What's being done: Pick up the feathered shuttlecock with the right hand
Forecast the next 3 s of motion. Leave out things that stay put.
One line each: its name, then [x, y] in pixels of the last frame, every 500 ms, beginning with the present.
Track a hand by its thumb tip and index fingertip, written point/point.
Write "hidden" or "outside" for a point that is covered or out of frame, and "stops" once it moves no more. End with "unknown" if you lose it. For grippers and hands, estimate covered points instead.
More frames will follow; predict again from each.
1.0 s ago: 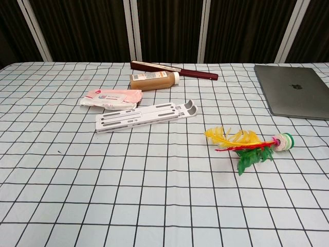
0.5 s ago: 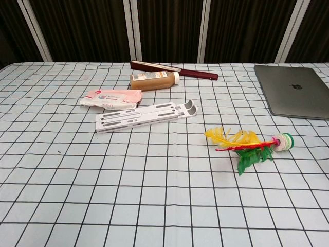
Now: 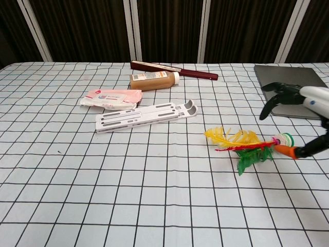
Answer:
colorful feathered shuttlecock: [252, 146] [252, 146] [250, 145] [256, 133] [278, 116] [298, 112] [305, 117]
right robot hand: [275, 148]/[261, 119] [226, 154]/[222, 137] [218, 151]/[222, 148] [233, 127]/[237, 124] [279, 93]/[282, 87] [313, 82]/[313, 74] outside

